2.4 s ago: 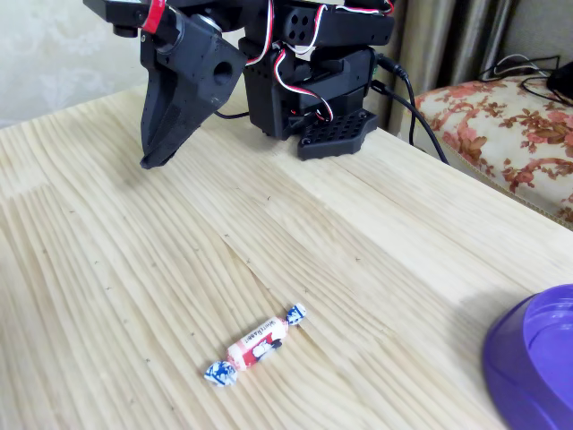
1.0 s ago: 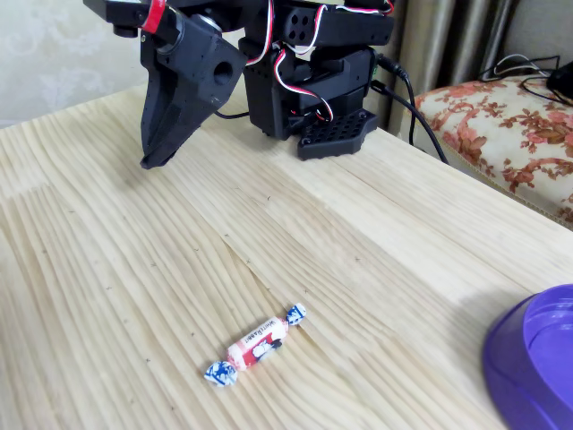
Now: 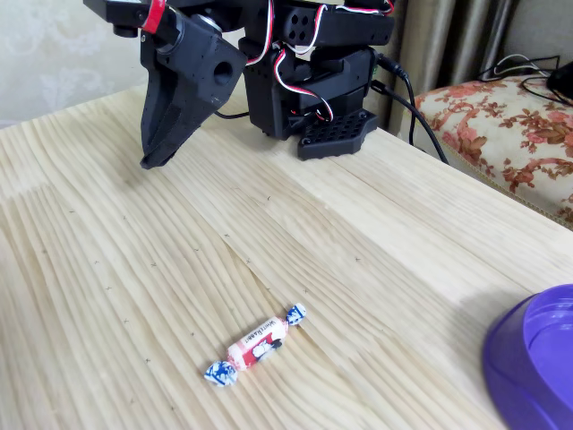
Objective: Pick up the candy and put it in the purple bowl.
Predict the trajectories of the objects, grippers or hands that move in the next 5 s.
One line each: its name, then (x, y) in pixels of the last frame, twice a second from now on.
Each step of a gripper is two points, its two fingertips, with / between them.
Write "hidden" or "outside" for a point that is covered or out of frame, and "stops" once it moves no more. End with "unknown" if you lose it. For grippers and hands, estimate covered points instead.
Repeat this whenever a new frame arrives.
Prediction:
black robot gripper: (147, 168)/(141, 163) (147, 169)/(141, 164) (147, 170)/(141, 165) (140, 153)/(134, 148) (168, 161)/(162, 153) (221, 192)/(216, 182) (258, 235)/(250, 219) (271, 292)/(254, 271) (283, 330)/(244, 292) (290, 347)/(223, 282) (286, 369)/(218, 297)

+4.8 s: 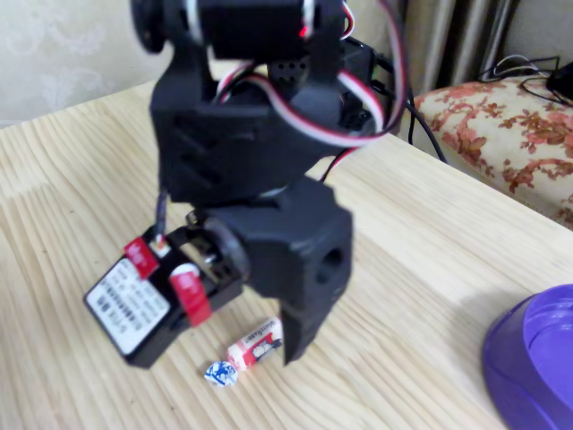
White Rabbit wrapped candy: (256, 345) (256, 345) (257, 346) (258, 348) (260, 350) (237, 272) (198, 142) (175, 64) hidden hidden hidden
black robot gripper: (288, 364)/(218, 292) (282, 377)/(219, 305) (275, 381)/(225, 318) (268, 379)/(233, 332) (262, 378)/(241, 346) (238, 297)/(222, 276) (204, 164)/(184, 151) (184, 84)/(161, 75) outside outside outside

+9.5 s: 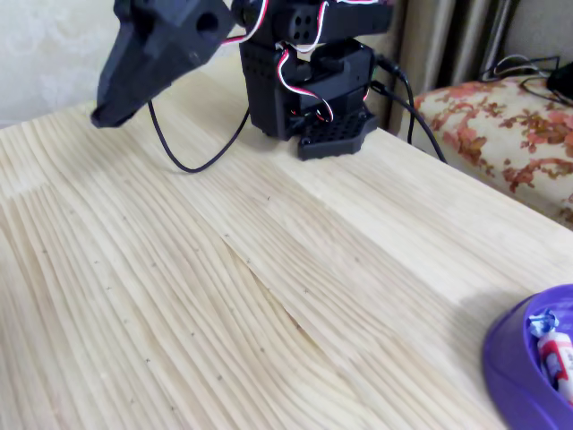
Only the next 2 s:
black robot gripper: (98, 126)/(92, 118) (112, 141)/(106, 133) (125, 155)/(119, 148) (135, 167)/(130, 160) (135, 167)/(130, 160)

